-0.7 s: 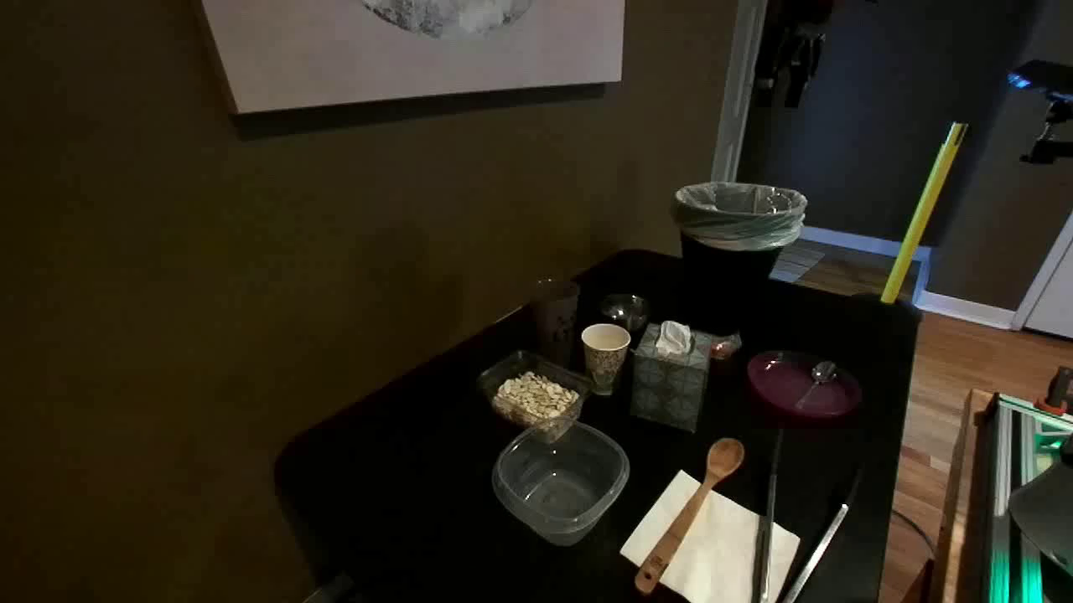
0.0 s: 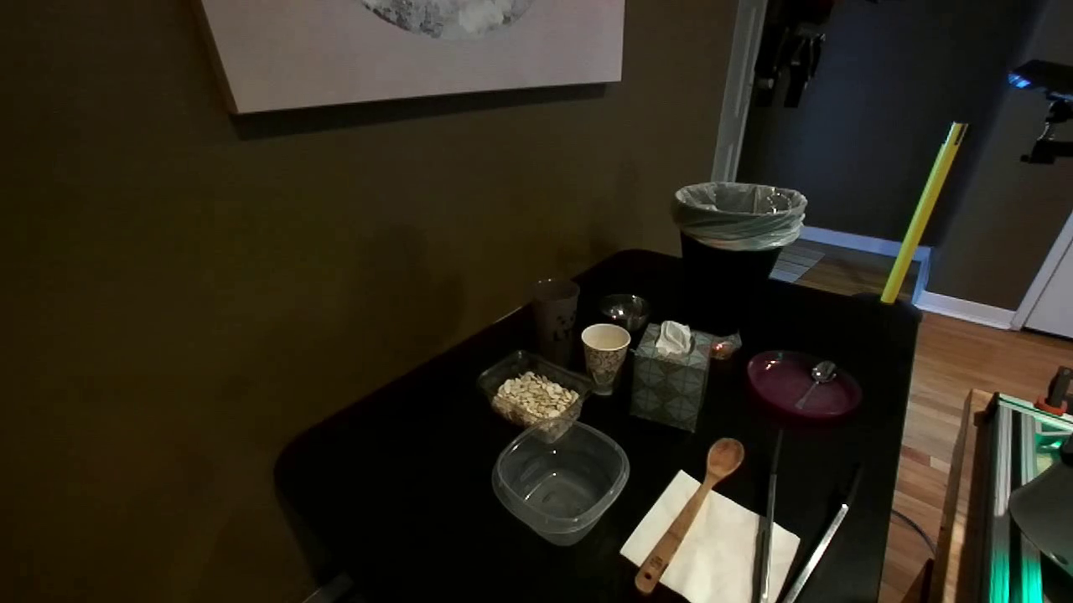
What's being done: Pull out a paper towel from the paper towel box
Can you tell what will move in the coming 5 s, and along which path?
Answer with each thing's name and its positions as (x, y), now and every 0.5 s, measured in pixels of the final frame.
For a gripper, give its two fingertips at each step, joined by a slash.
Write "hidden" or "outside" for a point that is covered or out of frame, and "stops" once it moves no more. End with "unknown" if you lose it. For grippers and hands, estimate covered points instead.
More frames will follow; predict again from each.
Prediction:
gripper: (792, 107)/(767, 108) (778, 133)/(758, 141) (763, 217)/(763, 239) (762, 224)/(765, 246) (757, 244)/(762, 266) (731, 275)/(737, 299) (704, 296)/(708, 322) (694, 299)/(700, 324) (686, 308)/(692, 329) (681, 325)/(683, 332) (675, 335)/(675, 336)

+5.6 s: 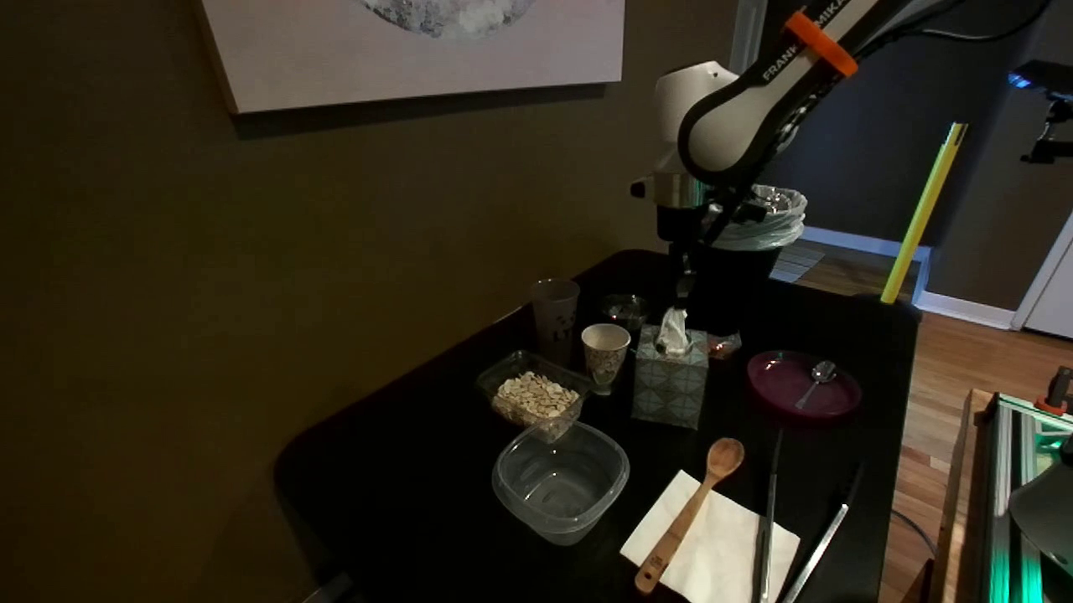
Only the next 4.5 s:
white paper tissue: (674, 332) (678, 323) (684, 311) (690, 290) (699, 275) (732, 256) (728, 251) (725, 270) (728, 358) (728, 358)
gripper: (681, 307)/(681, 307) (694, 292)/(694, 292) (702, 256)/(702, 256) (707, 235)/(707, 235) (716, 220)/(716, 220) (755, 200)/(755, 200) (761, 192)/(761, 192) (749, 191)/(746, 194) (746, 184)/(735, 194) (744, 204)/(739, 218)

